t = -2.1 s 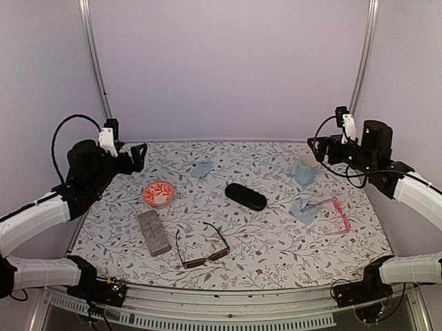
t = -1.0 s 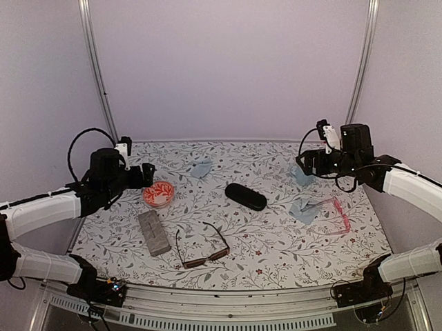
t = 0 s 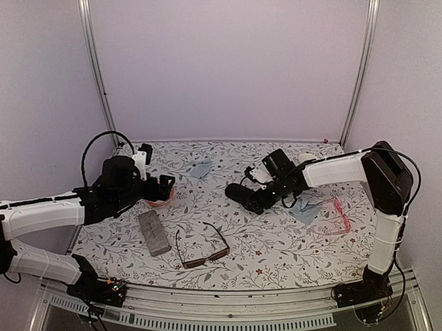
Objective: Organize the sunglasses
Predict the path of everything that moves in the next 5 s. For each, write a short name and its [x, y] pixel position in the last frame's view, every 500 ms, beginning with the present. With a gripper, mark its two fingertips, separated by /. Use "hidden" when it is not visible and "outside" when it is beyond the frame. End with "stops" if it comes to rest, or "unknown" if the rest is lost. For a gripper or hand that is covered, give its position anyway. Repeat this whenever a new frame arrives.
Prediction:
black glasses case: [246, 197] [240, 185] [230, 163] [223, 159] [218, 165] [216, 168] [216, 168] [218, 174] [219, 180] [220, 187] [218, 192]
robot's left gripper: [150, 176]/[175, 180] [154, 180]/[178, 187] [182, 169]/[199, 182] [202, 164]/[208, 181] [207, 158]/[211, 174] [211, 160]/[212, 171] [212, 162]/[212, 171] [214, 168]/[214, 178] [214, 175]/[214, 185] [213, 181]/[211, 194] [212, 184]/[210, 197]
robot's right gripper: [248, 208]/[265, 194] [246, 204]/[257, 195] [233, 178]/[241, 170] [231, 173]/[234, 166] [226, 180]/[226, 172] [225, 183]/[226, 175] [224, 184]/[225, 175] [220, 184]/[222, 175] [221, 187]/[223, 179] [227, 186]/[225, 183] [228, 184]/[227, 183]

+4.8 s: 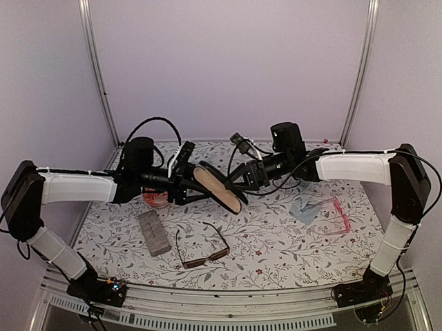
black glasses case: [220, 187] [216, 199] [216, 198] [219, 192] [221, 192] [223, 196] [226, 200] [228, 199] [229, 197] [232, 193] [242, 187]
robot's left gripper: [213, 182]/[210, 195] [211, 187]/[208, 201] [211, 191]/[208, 203] [213, 183]/[212, 192] [215, 187]/[214, 196] [215, 191]/[213, 203] [215, 199]/[212, 213] [216, 199]/[215, 209] [218, 197]/[216, 206] [218, 195]/[218, 203] [208, 191]/[211, 201]
robot's right gripper: [227, 185]/[225, 183] [233, 178]/[234, 177] [238, 174]/[245, 168] [221, 201]/[229, 185] [219, 203]/[224, 192] [227, 199]/[228, 193] [240, 186]/[244, 186] [238, 187]/[242, 180] [236, 195]/[238, 192] [239, 190]/[240, 189] [250, 180]/[252, 178]

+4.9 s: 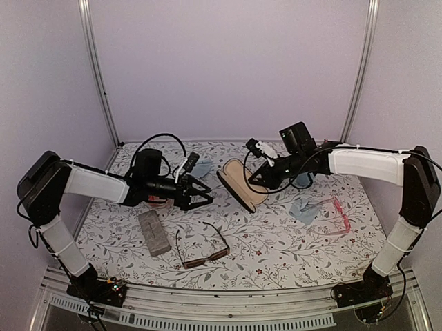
black glasses case: [242, 185] [239, 198] [239, 203] [241, 201] stops
light blue cleaning cloth: [305, 211] [305, 211] [305, 211] [305, 211] [305, 211] [305, 211] [305, 211] [305, 211] [286, 210] [269, 221] [266, 233]
robot's left gripper: [209, 190]/[212, 201] [189, 175]/[201, 184] [173, 172]/[191, 177] [170, 171]/[189, 177] [170, 171]/[190, 176] [173, 173]/[192, 178] [174, 172]/[193, 178] [175, 173]/[194, 179] [175, 172]/[195, 179] [186, 174]/[205, 184] [203, 182]/[221, 197]
robot's right gripper: [249, 181]/[251, 180] [246, 182]/[248, 179] [240, 202]/[245, 192] [250, 186]/[263, 173] [296, 200]/[309, 199] [297, 200]/[307, 201] [300, 203]/[310, 203] [301, 205]/[306, 205] [291, 190]/[291, 190] [264, 219]/[265, 218] [261, 242]/[262, 241]

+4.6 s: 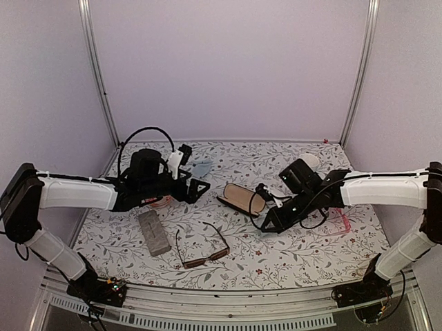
light blue cleaning cloth: [266, 230] [266, 235] [267, 239] [267, 243] stops
robot's left gripper: [191, 176]/[210, 187] [206, 185]/[224, 201] [217, 196]/[233, 214] [238, 216]/[251, 234] [228, 214]/[243, 230] [227, 213]/[242, 228] [227, 213]/[241, 228] [213, 203]/[229, 216] stops
robot's right gripper: [261, 230]/[262, 230] [266, 234]/[266, 234] [285, 220]/[294, 222] [270, 242]/[279, 241] [261, 252]/[271, 248] [271, 250]/[274, 248] [270, 240]/[270, 240] [265, 233]/[270, 231] [273, 234]/[284, 231] [270, 240]/[276, 238] [272, 237]/[273, 237]

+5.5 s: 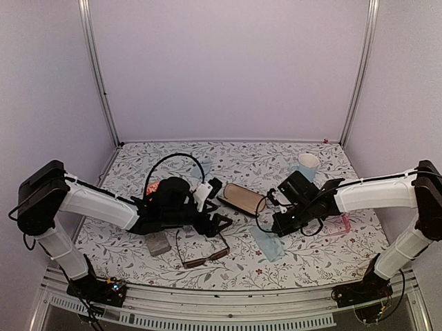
light blue cleaning cloth: [268, 243] [273, 240] [274, 239] [274, 238] [274, 238] [274, 238] [274, 238] [274, 238] [275, 239] [277, 243] [281, 248]
robot's left gripper: [217, 208]/[231, 222] [218, 207]/[232, 221] [220, 207]/[234, 221] [220, 207]/[235, 221] [221, 207]/[235, 221] [221, 207]/[235, 222] [221, 208]/[235, 222] [221, 208]/[236, 223] [224, 207]/[238, 222] [242, 207]/[253, 221] [260, 222]/[266, 232]
robot's right gripper: [273, 230]/[274, 229] [284, 227]/[291, 225] [282, 237]/[287, 236] [281, 243]/[284, 243] [281, 244]/[285, 243] [282, 241]/[286, 239] [282, 244]/[286, 243] [283, 244]/[284, 244] [283, 241]/[284, 241] [286, 248]/[286, 248] [291, 255]/[293, 254]

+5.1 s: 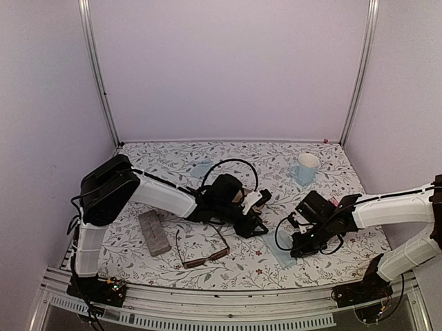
robot's left gripper: [261, 222]/[267, 232] [266, 227]/[270, 235] [268, 231]/[270, 234] [268, 234]/[268, 234] [260, 235]/[260, 235] stops
robot's right gripper: [291, 255]/[293, 255] [291, 255]/[293, 254] [290, 254]/[291, 254] [290, 254]/[292, 253] [286, 248]/[293, 247] [282, 247]/[288, 246] [283, 250]/[288, 249] [284, 252]/[289, 251] stops

